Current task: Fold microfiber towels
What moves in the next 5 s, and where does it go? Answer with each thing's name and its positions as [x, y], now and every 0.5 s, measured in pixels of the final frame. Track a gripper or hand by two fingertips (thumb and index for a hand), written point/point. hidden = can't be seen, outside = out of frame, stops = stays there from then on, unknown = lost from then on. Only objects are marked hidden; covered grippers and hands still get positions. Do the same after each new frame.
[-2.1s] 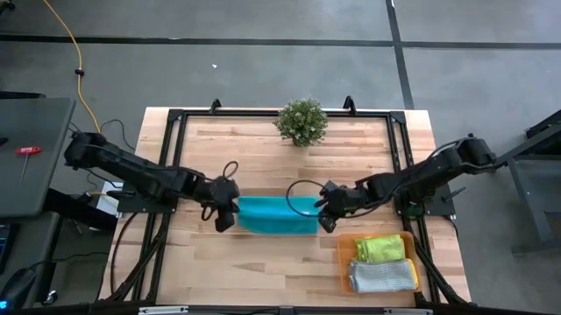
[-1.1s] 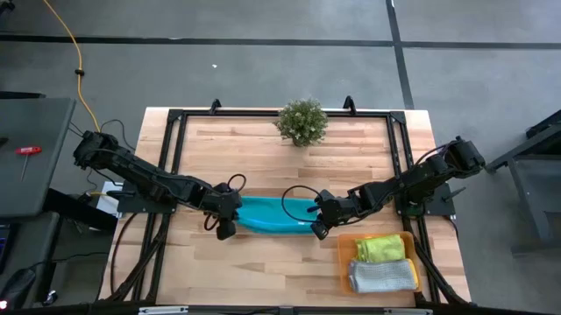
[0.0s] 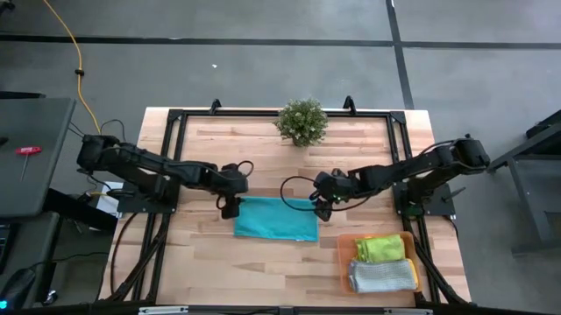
teal microfiber towel: [276, 218] [276, 218] [275, 217] [278, 216] [279, 208] [279, 199] [279, 199] [279, 196] [283, 191] [286, 189] [288, 191]
robot's left gripper: [245, 192]/[245, 201] [241, 198]/[241, 205] [242, 201]/[242, 202] [243, 196]/[243, 203] [243, 194]/[243, 200] [243, 183]/[243, 183] [243, 180]/[243, 180] [245, 177]/[245, 177] [248, 174]/[248, 174] [250, 177]/[250, 177] [253, 180]/[253, 180]
robot's right gripper: [312, 204]/[317, 192] [313, 204]/[317, 192] [313, 210]/[316, 200] [314, 205]/[315, 205] [315, 205]/[315, 205] [319, 193]/[319, 193] [318, 197]/[318, 197] [323, 187]/[323, 187] [326, 181]/[326, 181] [330, 176]/[330, 176] [331, 177]/[331, 177]

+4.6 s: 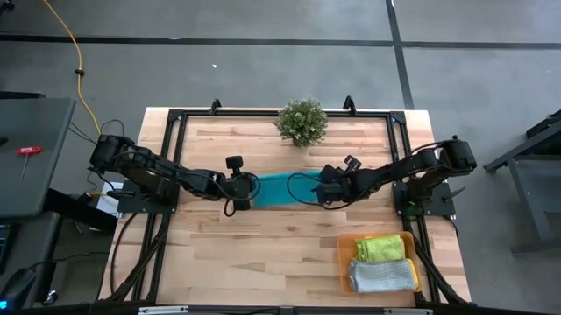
robot's left gripper: [252, 178]/[252, 178] [254, 180]/[254, 180] [256, 193]/[256, 193] [255, 201]/[255, 202] [251, 200]/[250, 209] [257, 190]/[257, 200] [251, 189]/[254, 195] [244, 197]/[247, 203] [248, 200]/[251, 206] [249, 201]/[249, 201] [258, 198]/[259, 199]
robot's right gripper: [331, 173]/[331, 173] [332, 179]/[332, 179] [332, 187]/[332, 187] [332, 190]/[332, 190] [340, 206]/[343, 196] [337, 203]/[344, 196] [330, 193]/[338, 193] [324, 195]/[331, 196] [322, 196]/[329, 197] [326, 196]/[326, 196] [332, 191]/[332, 191]

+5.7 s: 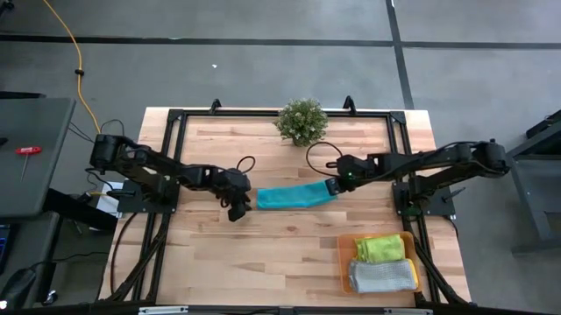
teal microfiber towel: [296, 195] [288, 196] [279, 197] [275, 199] [272, 199] [270, 200] stops
robot's left gripper: [249, 203]/[250, 210] [250, 200]/[251, 208] [252, 201]/[253, 208] [254, 200]/[255, 207] [254, 200]/[255, 207] [251, 200]/[252, 208] [242, 193]/[243, 200] [256, 194]/[257, 202] [255, 201]/[255, 209] [254, 197]/[254, 205] [253, 197]/[253, 205]
robot's right gripper: [332, 187]/[332, 187] [313, 186]/[313, 186] [288, 191]/[288, 191] [271, 198]/[271, 198] [261, 197]/[261, 197] [254, 196]/[260, 195] [270, 191]/[276, 184] [281, 193]/[282, 192] [286, 202]/[286, 202] [289, 197]/[289, 197] [290, 201]/[297, 199]

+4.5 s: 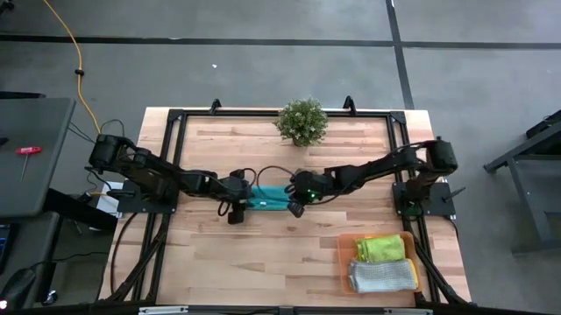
teal microfiber towel: [268, 198] [266, 198] [266, 198] [266, 198] [285, 215] [309, 257] [340, 249] [359, 257] [371, 255] stops
robot's left gripper: [254, 197]/[254, 205] [253, 197]/[253, 205] [253, 197]/[253, 205] [253, 197]/[253, 205] [257, 190]/[256, 199] [253, 173]/[254, 182] [259, 177]/[260, 186] stops
robot's right gripper: [289, 197]/[289, 197] [290, 201]/[297, 199] [274, 200]/[282, 200] [276, 198]/[280, 198] [293, 207]/[293, 207] [319, 251]/[319, 251] [352, 248]/[352, 248] [377, 259]/[377, 259] [393, 253]/[393, 253] [391, 254]/[398, 252] [384, 254]/[395, 249]

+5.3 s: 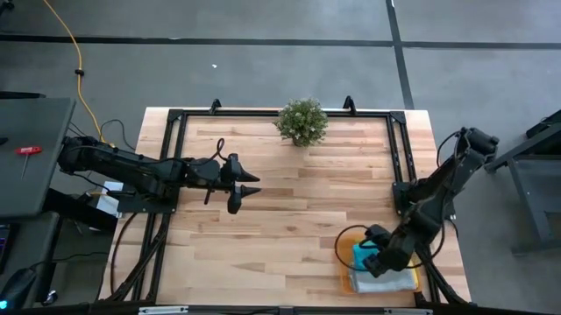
robot's left gripper: [260, 180]/[261, 189] [260, 180]/[261, 189] [260, 180]/[261, 189] [260, 180]/[261, 189] [260, 180]/[261, 189] [260, 180]/[261, 189] [247, 166]/[246, 174] [233, 170]/[233, 170] [225, 182]/[225, 182] stops
robot's right gripper: [371, 271]/[378, 266] [366, 264]/[366, 264] [360, 243]/[360, 243] [379, 247]/[379, 247] [379, 250]/[379, 250] [372, 241]/[372, 241] [324, 190]/[324, 190] [311, 168]/[311, 168] [311, 170]/[311, 170] [314, 175]/[314, 175] [336, 174]/[336, 174]

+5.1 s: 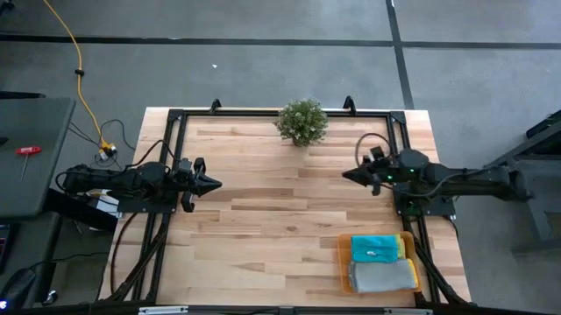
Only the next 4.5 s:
human hand: outside outside outside outside outside outside [3, 284]/[18, 283] [1, 276]/[16, 264] [1, 289]/[17, 274] [1, 291]/[19, 274]
robot's right gripper: [341, 174]/[341, 174] [352, 180]/[352, 180] stops

